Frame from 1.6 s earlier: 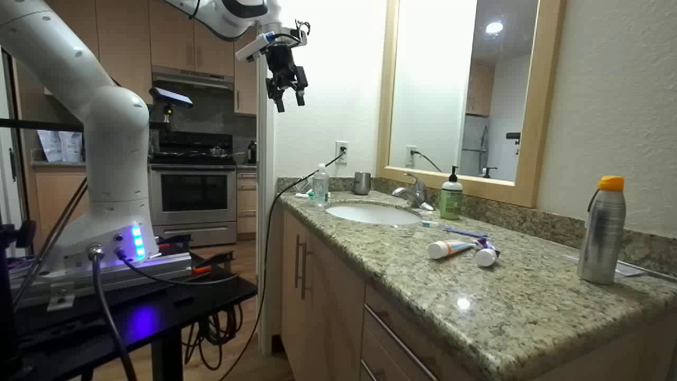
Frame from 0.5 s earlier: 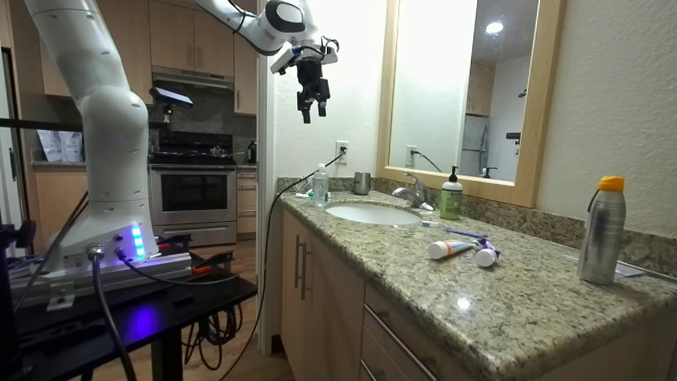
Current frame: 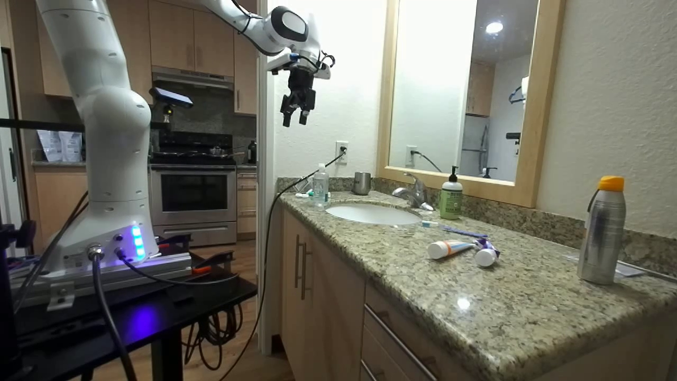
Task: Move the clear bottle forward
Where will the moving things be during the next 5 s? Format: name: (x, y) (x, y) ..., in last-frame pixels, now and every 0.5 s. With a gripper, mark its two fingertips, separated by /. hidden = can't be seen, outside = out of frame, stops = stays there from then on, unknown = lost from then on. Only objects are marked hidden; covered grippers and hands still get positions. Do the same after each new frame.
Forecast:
gripper: (303, 124)/(288, 127) (325, 128)/(310, 129) (319, 143)/(303, 146) (310, 148)/(294, 151) (317, 162)/(302, 161) (325, 170)/(311, 170) (327, 169)/(313, 169) (328, 171)/(314, 171) (329, 173)/(316, 172) stops

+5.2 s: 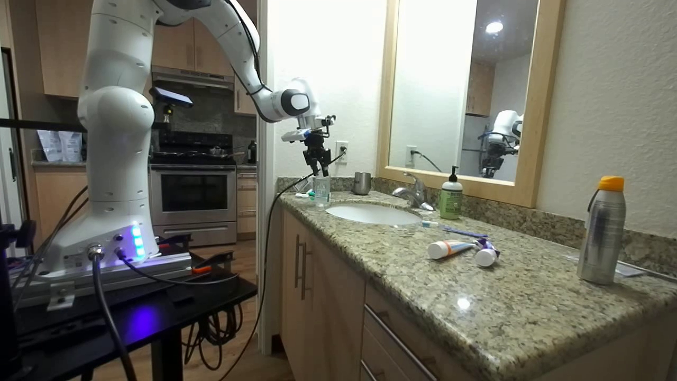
clear plastic bottle: (322, 186) (310, 186) (298, 185) (300, 180) (302, 168) (306, 160) (326, 165) (353, 163) (348, 171) (339, 181) (329, 182)
gripper: (326, 175)/(317, 175) (303, 174)/(291, 174) (303, 172)/(291, 173) (306, 167)/(294, 169) (307, 144)/(296, 146) (307, 147)/(297, 149) (326, 153)/(319, 152) (353, 151)/(349, 151) (349, 159)/(345, 160) (341, 168)/(336, 170) (332, 171)/(326, 173)

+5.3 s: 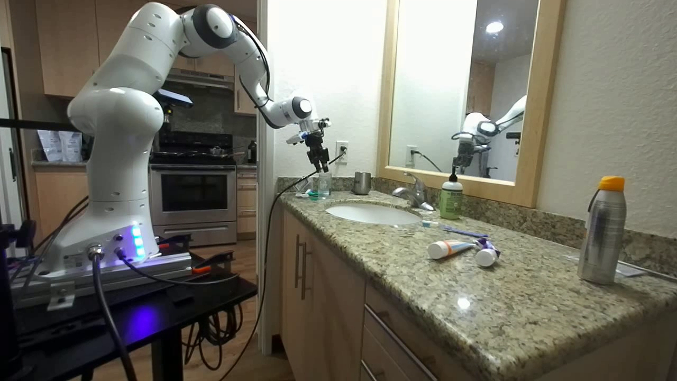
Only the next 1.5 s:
gripper: (326, 171)/(320, 172) (328, 171)/(321, 171) (328, 167)/(317, 167) (319, 134)/(308, 134)

